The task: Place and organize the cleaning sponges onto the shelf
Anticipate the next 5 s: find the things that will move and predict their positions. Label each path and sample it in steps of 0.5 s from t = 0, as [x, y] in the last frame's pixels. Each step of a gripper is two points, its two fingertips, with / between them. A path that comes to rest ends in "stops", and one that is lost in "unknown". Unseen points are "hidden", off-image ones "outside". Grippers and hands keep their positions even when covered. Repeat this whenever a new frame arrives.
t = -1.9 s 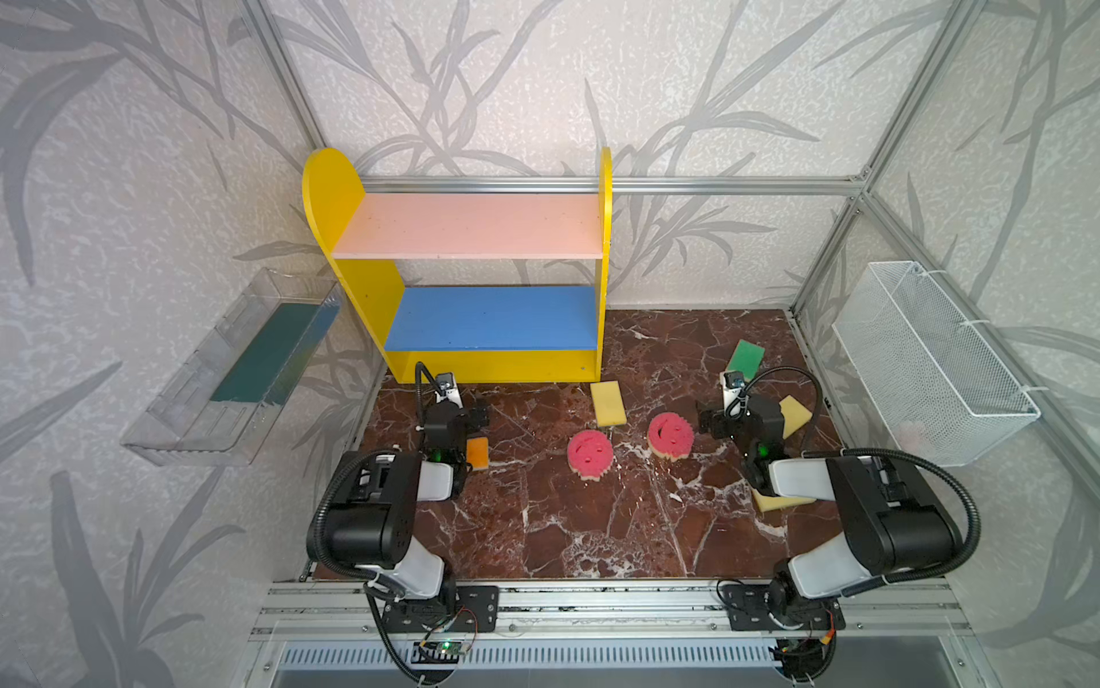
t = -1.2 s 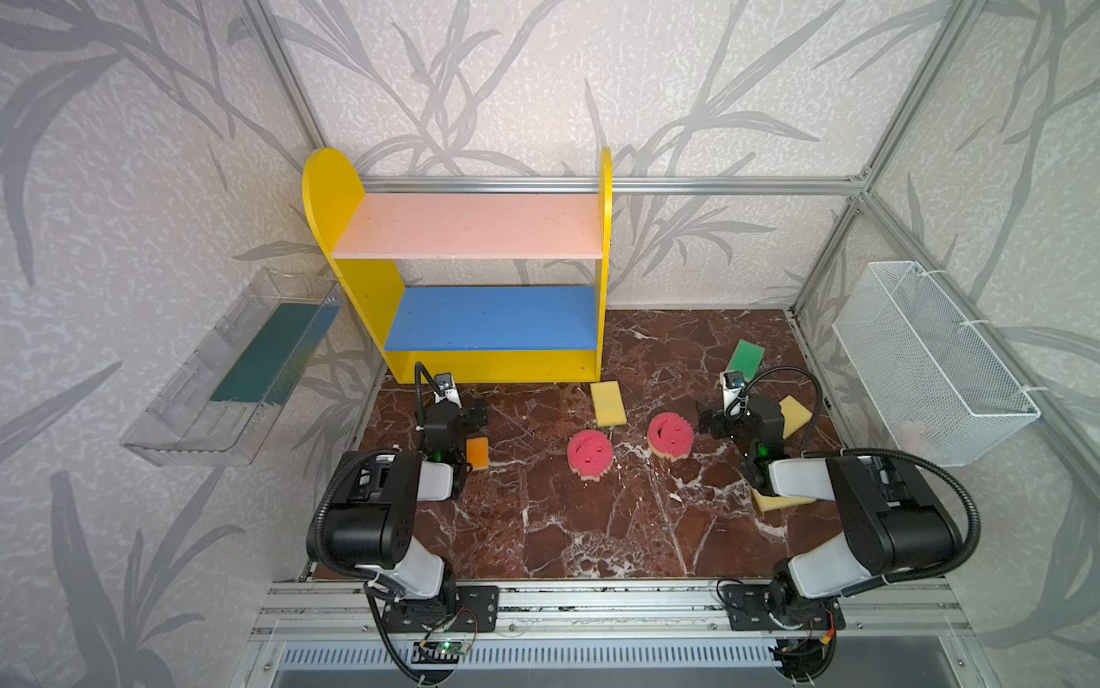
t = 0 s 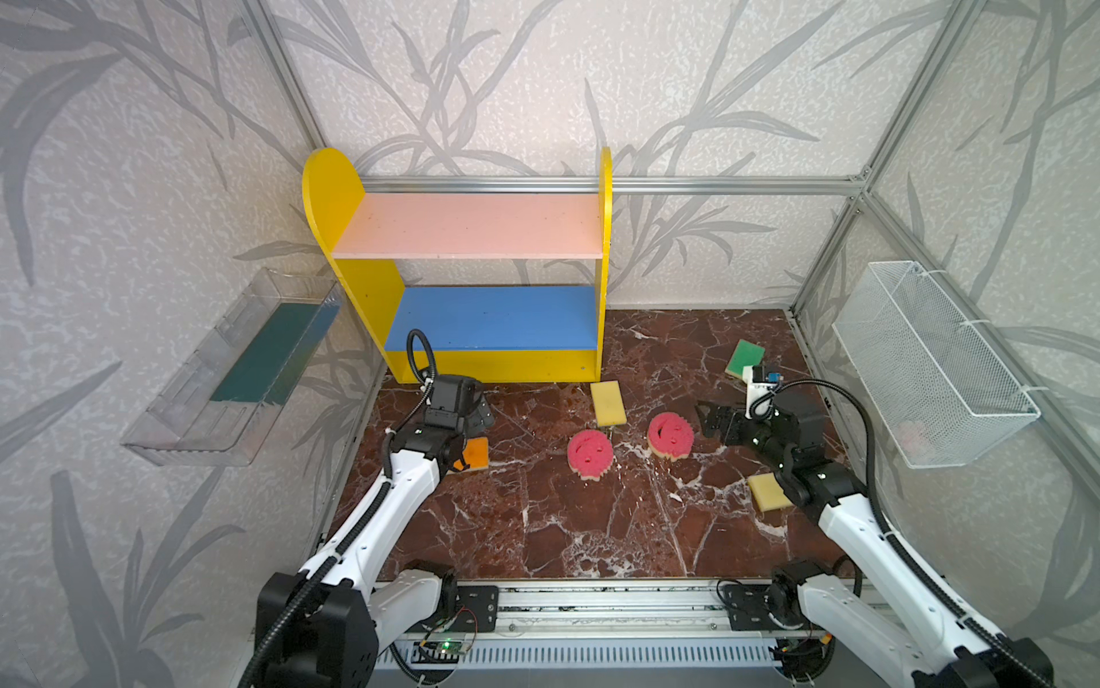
orange sponge: [462, 456] [462, 456] [469, 454] [481, 449] [524, 447] [526, 447] [529, 445] [533, 444] hidden hidden hidden
robot's left gripper: [436, 425]/[478, 405] [430, 461]/[467, 435] [435, 462]/[468, 435] [451, 454]/[481, 431] [493, 435]/[527, 421] [496, 444]/[533, 425] [506, 447]/[539, 424] [519, 424]/[553, 408] [518, 435]/[557, 424] [522, 442]/[555, 432] [523, 437]/[547, 430]
robot's right gripper: [696, 403]/[731, 404] [674, 418]/[708, 419] [666, 416]/[698, 415] [665, 415]/[696, 413] [664, 416]/[695, 415] [661, 418]/[692, 416] [658, 421]/[689, 417] stops

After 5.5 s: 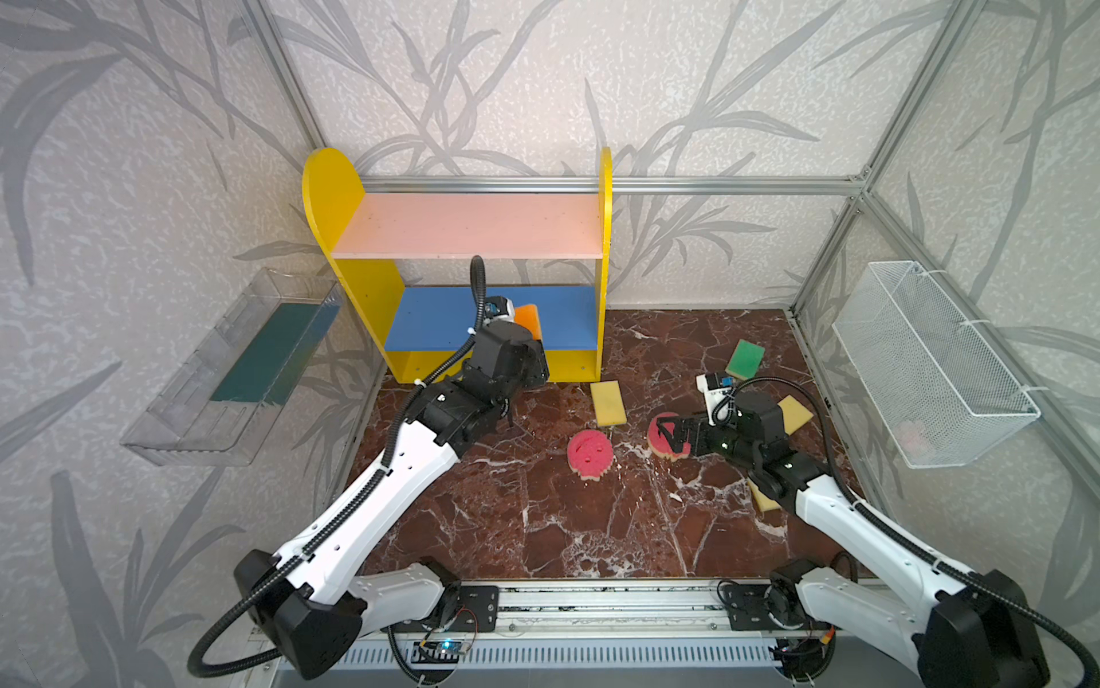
orange sponge: [528, 325] [543, 325] [559, 318] [572, 301] [576, 307] stops
green and yellow sponge: [608, 404] [608, 404] [608, 404] [608, 404] [608, 404] [608, 404] [608, 404] [608, 404] [608, 404] [613, 403] [620, 383]
robot's left gripper: [513, 352]/[542, 348] [531, 357]/[558, 356] [545, 338]/[568, 336] [563, 309]/[585, 307] [558, 305]/[591, 302] [544, 334]/[582, 331] [536, 372]/[577, 369] [529, 419]/[566, 414] [536, 419]/[572, 412] [540, 416]/[573, 409] [580, 414]/[608, 413]
robot's right gripper: [658, 422]/[689, 416] [653, 427]/[683, 420] [643, 438]/[673, 431] [638, 440]/[668, 432] [637, 440]/[668, 432] [640, 439]/[671, 430] [627, 413]/[647, 410] [614, 410]/[628, 411] [616, 412]/[622, 413] [623, 414]/[623, 414] [633, 396]/[633, 396]

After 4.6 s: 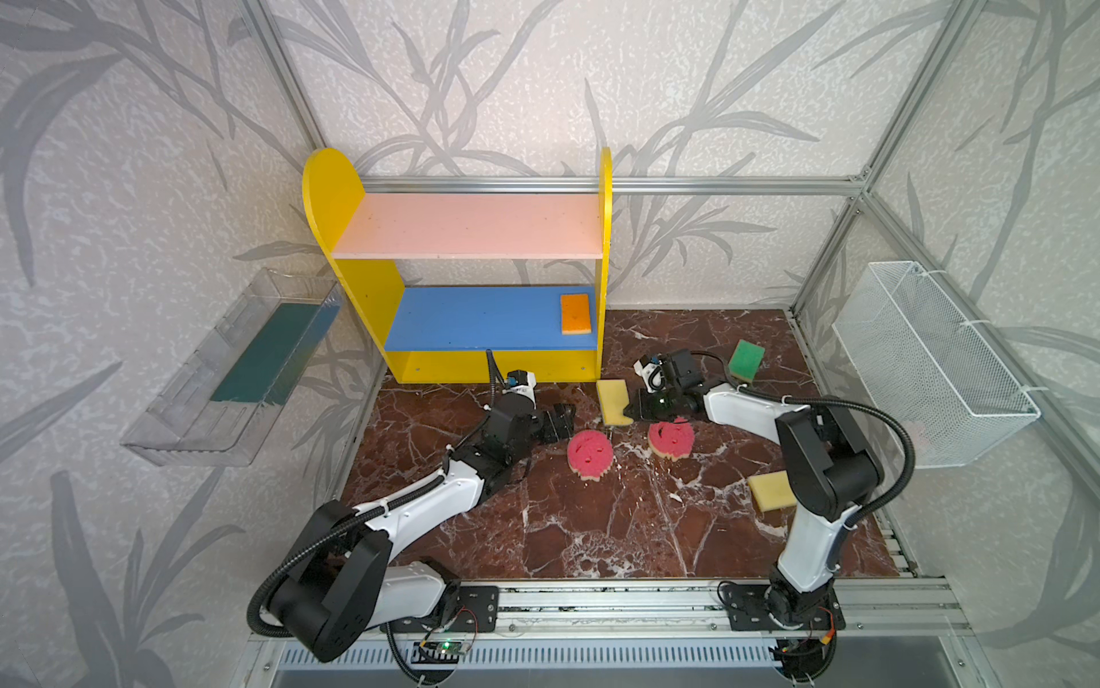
green and yellow sponge: [614, 402] [622, 378] [621, 372] [612, 353] [570, 305] [577, 326] [591, 366] [614, 368] [624, 368] [615, 354] [612, 350]
robot's left gripper: [544, 413]/[575, 407] [590, 412]/[616, 412] [613, 392]/[625, 392] [608, 381]/[614, 382] [548, 315]/[558, 316] [534, 304]/[546, 308] [571, 381]/[578, 389] [596, 381]/[602, 390] [604, 373]/[609, 381] [603, 361]/[608, 368] [603, 357]/[608, 364]
robot's right gripper: [625, 412]/[625, 412] [633, 393]/[634, 393] [633, 387]/[634, 387] [631, 383]/[647, 385] [653, 376]/[670, 377] [655, 382]/[673, 384] [652, 361]/[665, 376] [647, 334]/[653, 354] [632, 336]/[640, 352] stops

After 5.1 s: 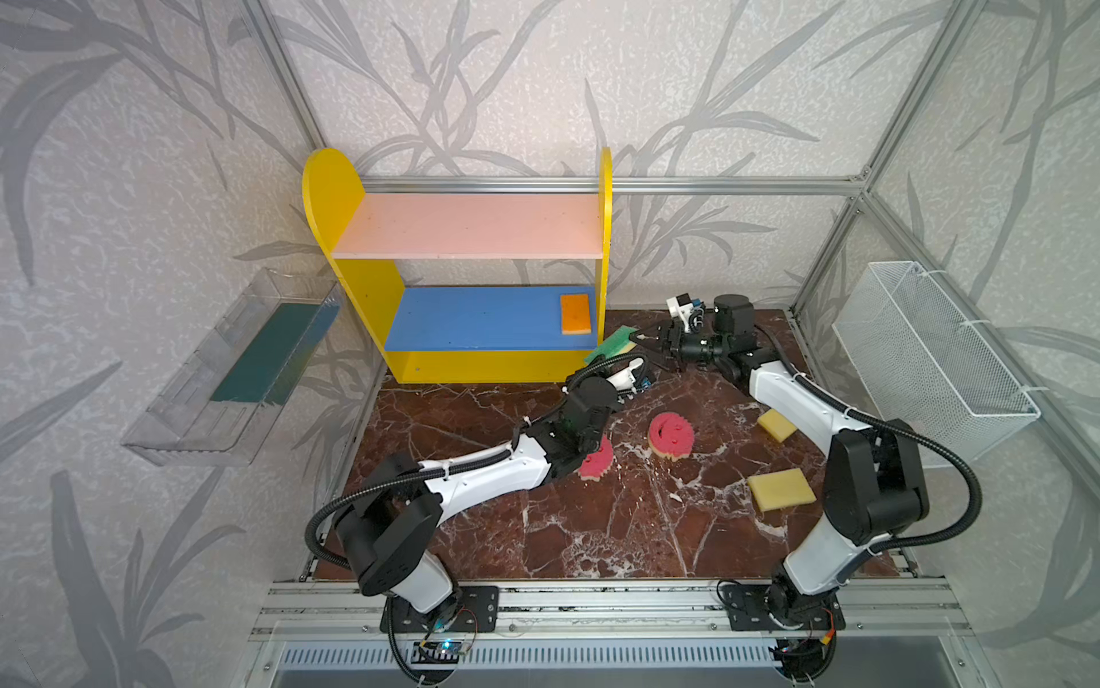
green and yellow sponge: [612, 349] [613, 351] [614, 353] [615, 358] [615, 353] [615, 347] [613, 349] [612, 351] [611, 348] [602, 330] [584, 269]
robot's left gripper: [603, 356]/[608, 364] [611, 360]/[616, 368] [593, 349]/[619, 374] [566, 364]/[604, 383] [575, 367]/[602, 372] [585, 364]/[607, 365] [587, 363]/[610, 365] [591, 365]/[612, 369] [593, 369]/[610, 372] [581, 359]/[599, 363] [539, 301]/[567, 305]
robot's right gripper: [631, 337]/[637, 351] [628, 339]/[628, 340] [631, 334]/[631, 334] [633, 342]/[633, 342] [634, 333]/[634, 333] [633, 332]/[633, 332] [632, 332]/[632, 332] [629, 335]/[629, 335] [629, 335]/[629, 335] [641, 329]/[641, 340] [672, 352]/[682, 358]

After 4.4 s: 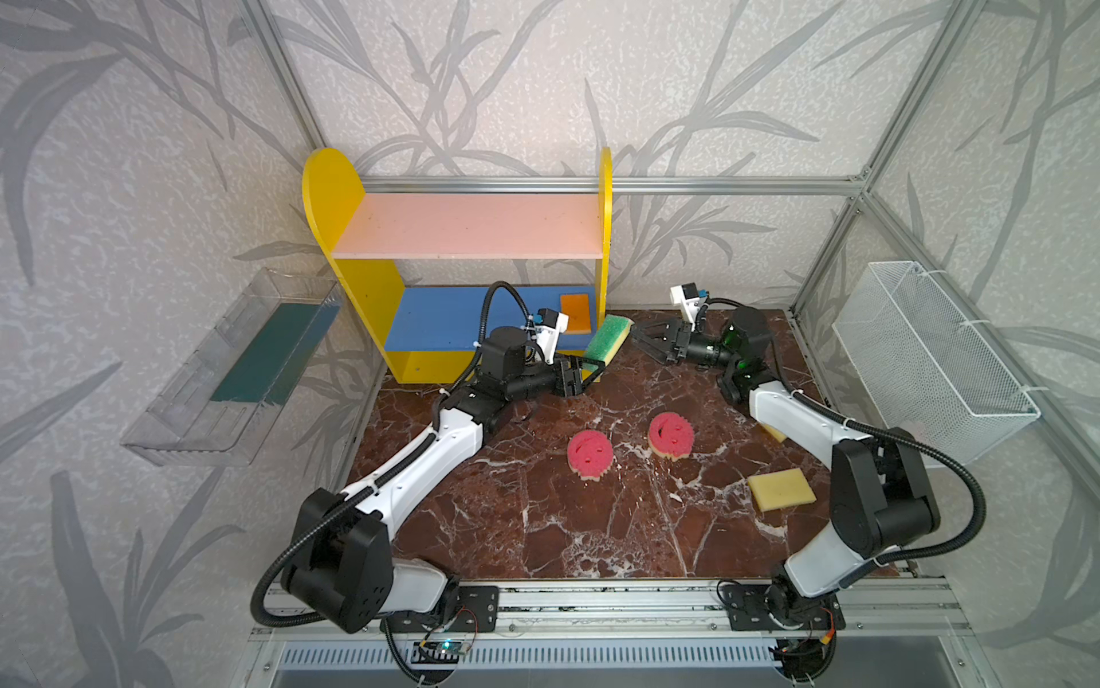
green and yellow sponge: [605, 342] [588, 281] [571, 220] [570, 212] [580, 224] stops
robot's left gripper: [586, 363]/[604, 366] [546, 322]/[571, 327] [542, 232]/[574, 231] [546, 243]/[577, 240] [554, 236]/[593, 231] [567, 238]/[605, 233] [547, 251]/[593, 246] [522, 332]/[568, 329] [546, 411]/[586, 412] [556, 414]/[593, 416] [561, 415]/[597, 417]
robot's right gripper: [632, 329]/[632, 339] [669, 349]/[676, 357] [675, 373]/[690, 380] [676, 376]/[692, 384] [673, 378]/[690, 386] [673, 379]/[690, 387] [680, 383]/[703, 394] [708, 360]/[746, 371] [719, 339]/[756, 352] [730, 338]/[765, 351] [728, 337]/[761, 351]

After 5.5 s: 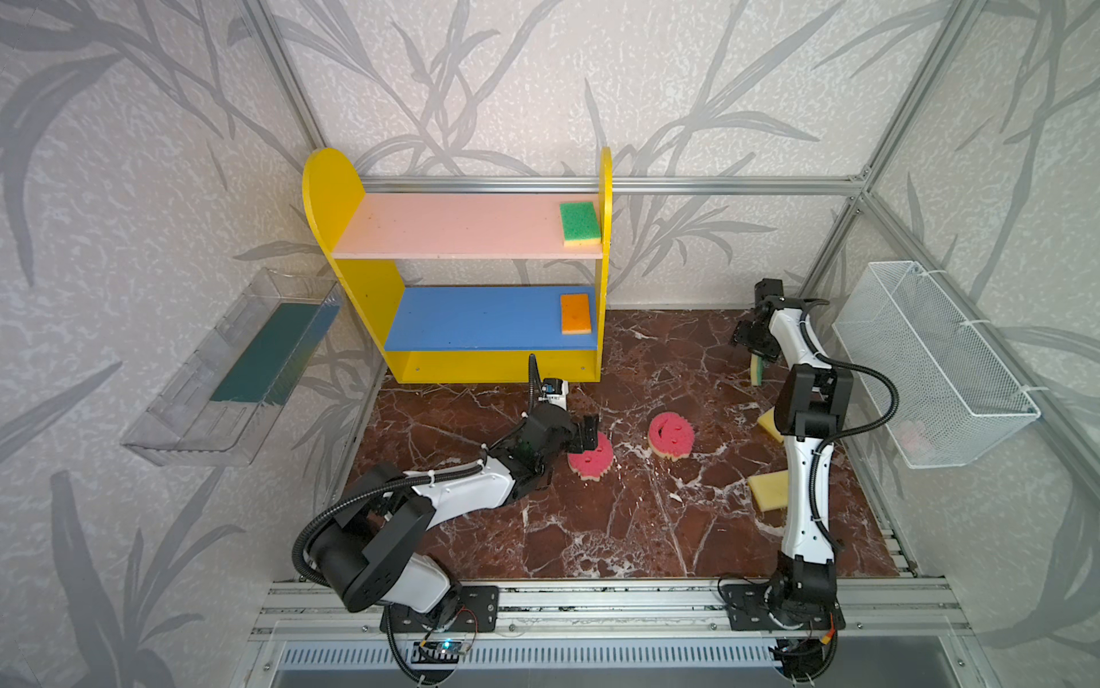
green and yellow sponge: [756, 363] [735, 364] [696, 371] [672, 377] [667, 375] [663, 374] [659, 375] [657, 375] [642, 390] [611, 390] [612, 397]
robot's left gripper: [562, 416]/[598, 418] [565, 413]/[600, 416] [599, 415]/[634, 441] [638, 395]/[666, 426] [672, 396]/[690, 421] [665, 385]/[683, 406] [663, 383]/[686, 409] [667, 382]/[678, 394] [665, 391]/[665, 391] [619, 373]/[633, 381] [563, 395]/[606, 406]
robot's right gripper: [735, 345]/[760, 356] [733, 356]/[740, 359] [688, 355]/[694, 358] [659, 362]/[665, 365] [653, 360]/[660, 364] [653, 359]/[660, 363] [651, 359]/[659, 363] [651, 359]/[659, 364] [647, 356]/[664, 366] [642, 354]/[667, 365] [615, 396]/[642, 383]

